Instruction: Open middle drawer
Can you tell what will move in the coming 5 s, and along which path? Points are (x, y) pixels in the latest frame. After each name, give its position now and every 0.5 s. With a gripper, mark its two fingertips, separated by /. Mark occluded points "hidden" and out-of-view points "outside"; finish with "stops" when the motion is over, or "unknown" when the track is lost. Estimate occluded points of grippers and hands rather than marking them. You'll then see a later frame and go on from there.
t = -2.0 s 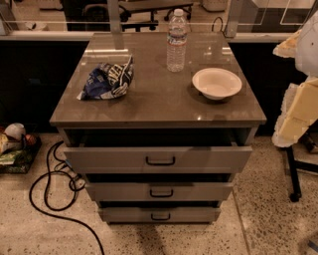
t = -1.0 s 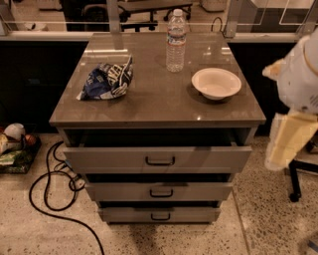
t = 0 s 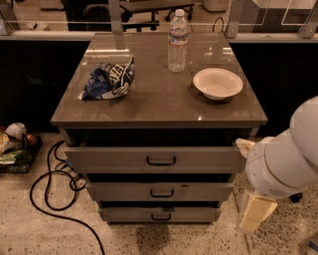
robot gripper: (237, 141)/(242, 230) (230, 147)/(235, 233) (227, 153)/(232, 235) (219, 172)/(224, 247) (204, 178)/(205, 243) (203, 180)/(204, 246) (201, 188)/(203, 253) (195, 184)/(200, 246) (189, 180)/(196, 238) (185, 178)/(193, 233) (184, 179)/(192, 233)

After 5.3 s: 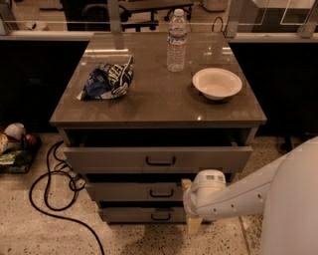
robot gripper: (184, 180)/(192, 233) (182, 178)/(190, 229) (179, 179)/(188, 228) (178, 181)/(184, 218) (176, 184)/(182, 207) (176, 188)/(180, 199) stops

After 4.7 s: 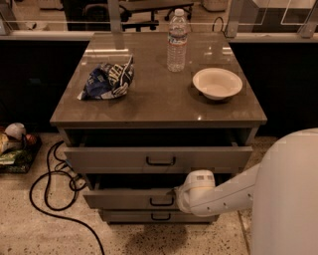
robot gripper: (176, 189)/(180, 199) (176, 189)/(180, 199) (176, 189)/(180, 199) (176, 189)/(180, 199) (176, 189)/(182, 207) (176, 187)/(184, 218) (176, 180)/(186, 228) (179, 179)/(188, 224) (181, 178)/(190, 219) (182, 184)/(188, 208) (183, 189)/(185, 196)

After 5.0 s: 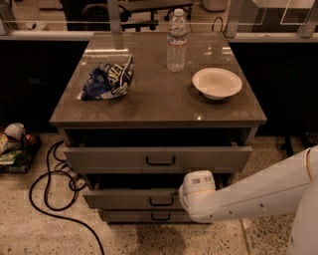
gray drawer with black handle: (159, 193) (159, 193) (159, 193) (159, 193) (159, 193) (159, 193) (159, 195) (159, 197) (159, 200) (159, 208) (159, 214)
robot gripper: (183, 189)/(185, 196) (183, 191)/(184, 194) (185, 187)/(186, 190) (187, 183)/(188, 186) (188, 181)/(189, 185) (186, 182)/(188, 186) (185, 186)/(186, 189) (187, 188)/(189, 192) (188, 195)/(190, 198) (191, 209)/(193, 212) (189, 218)/(190, 222)

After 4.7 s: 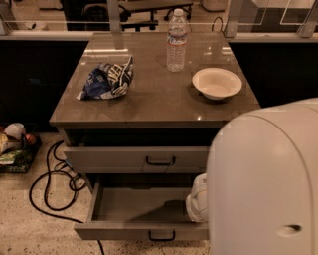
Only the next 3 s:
gray drawer with black handle: (159, 210) (159, 216) (159, 218) (159, 223) (159, 227) (159, 232) (159, 237)
robot gripper: (190, 212)/(192, 215) (188, 221)/(190, 225) (191, 226)/(192, 230) (195, 237)/(196, 241) (196, 246)/(197, 249) (195, 250)/(197, 253) outside

